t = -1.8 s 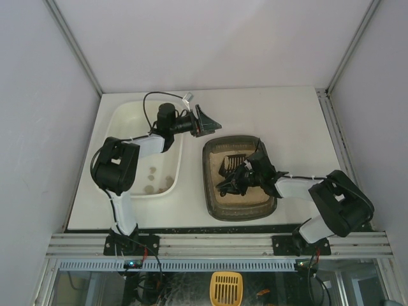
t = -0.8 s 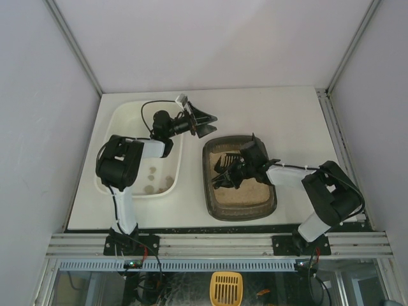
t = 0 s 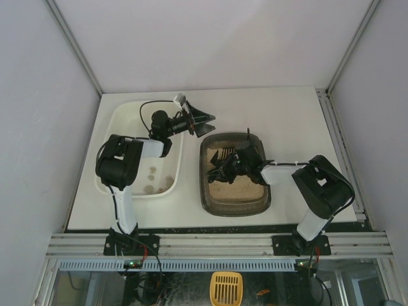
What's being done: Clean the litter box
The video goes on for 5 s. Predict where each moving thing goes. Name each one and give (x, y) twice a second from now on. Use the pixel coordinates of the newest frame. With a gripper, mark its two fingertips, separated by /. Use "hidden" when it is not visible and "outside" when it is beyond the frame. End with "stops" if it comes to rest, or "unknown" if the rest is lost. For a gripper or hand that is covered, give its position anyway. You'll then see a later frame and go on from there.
black slotted litter scoop: (222, 162) (226, 165) (226, 167) (224, 169) (215, 169) (211, 170) (210, 171) (211, 175) (215, 178) (221, 178) (226, 178)
brown litter box with sand: (235, 175) (235, 175) (236, 177) (237, 181) (233, 181) (231, 180) (230, 181) (232, 183) (234, 186) stops
pale litter clump: hidden hidden hidden hidden hidden hidden hidden (202, 167) (206, 170) (212, 170) (217, 169)
robot's left gripper: (215, 127)/(215, 117) (210, 123)/(218, 118) (210, 144)/(221, 144) (206, 158)/(216, 160) (204, 152)/(215, 153) (201, 150)/(213, 150) stops
robot's right gripper: (207, 174)/(208, 176) (213, 180)/(214, 181) (213, 182)/(215, 184) (211, 184)/(212, 186) (203, 185)/(205, 186) (200, 186)/(201, 187) (201, 190)/(202, 191) (204, 196)/(205, 196) (210, 199)/(211, 200) (217, 202)/(218, 203) (222, 206)/(224, 207)

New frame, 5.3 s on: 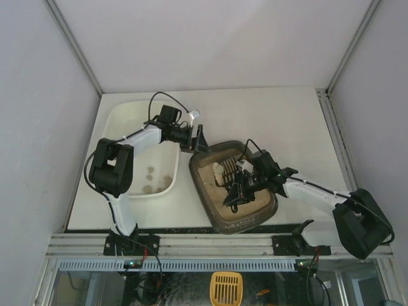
black slotted litter scoop: (228, 178) (234, 169) (241, 171) (240, 177) (236, 180) (245, 174) (242, 173) (244, 171) (227, 165) (203, 152) (179, 147)
pale litter clump: (219, 169) (226, 158) (233, 160) (232, 171) (228, 174) (237, 169) (234, 172) (235, 171) (221, 162) (197, 150) (174, 147)
robot's left gripper: (201, 153)/(212, 153) (198, 135)/(208, 137) (190, 136)/(203, 137) (158, 130)/(176, 135) (144, 148)/(163, 155) (144, 151)/(162, 159) (140, 150)/(159, 157) (130, 150)/(149, 149) (132, 152)/(149, 150) (115, 146)/(137, 144) (86, 132)/(113, 130)
robot's right gripper: (224, 204)/(225, 204) (228, 195)/(229, 195) (233, 202)/(234, 202) (229, 208)/(230, 209) (226, 205)/(227, 206) (232, 197)/(232, 198) (230, 199)/(231, 199) (229, 201)/(229, 201) (227, 199)/(228, 200) (215, 194)/(216, 195) (163, 172)/(164, 171)

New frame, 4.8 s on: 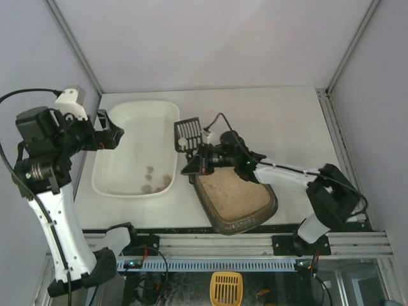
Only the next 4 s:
black slotted litter scoop: (189, 144) (163, 152) (160, 159) (157, 165) (206, 157) (228, 169) (225, 184) (226, 187) (226, 190)
pale litter clump: (182, 142) (160, 155) (146, 167) (132, 179) (131, 172) (135, 170) stops
robot's left gripper: (96, 129)/(122, 129) (85, 137)/(110, 130) (87, 138)/(111, 131) (86, 138)/(111, 131) (90, 145)/(112, 136) (92, 150)/(113, 140) (91, 151)/(112, 141) (66, 160)/(93, 150) (65, 162)/(95, 162)
robot's right gripper: (181, 172)/(182, 173) (167, 181)/(169, 181) (175, 174)/(177, 172) (176, 175)/(178, 173) (227, 164)/(229, 163) (237, 204)/(239, 203) (230, 212)/(231, 212) (227, 206)/(245, 201) (217, 173)/(234, 167)

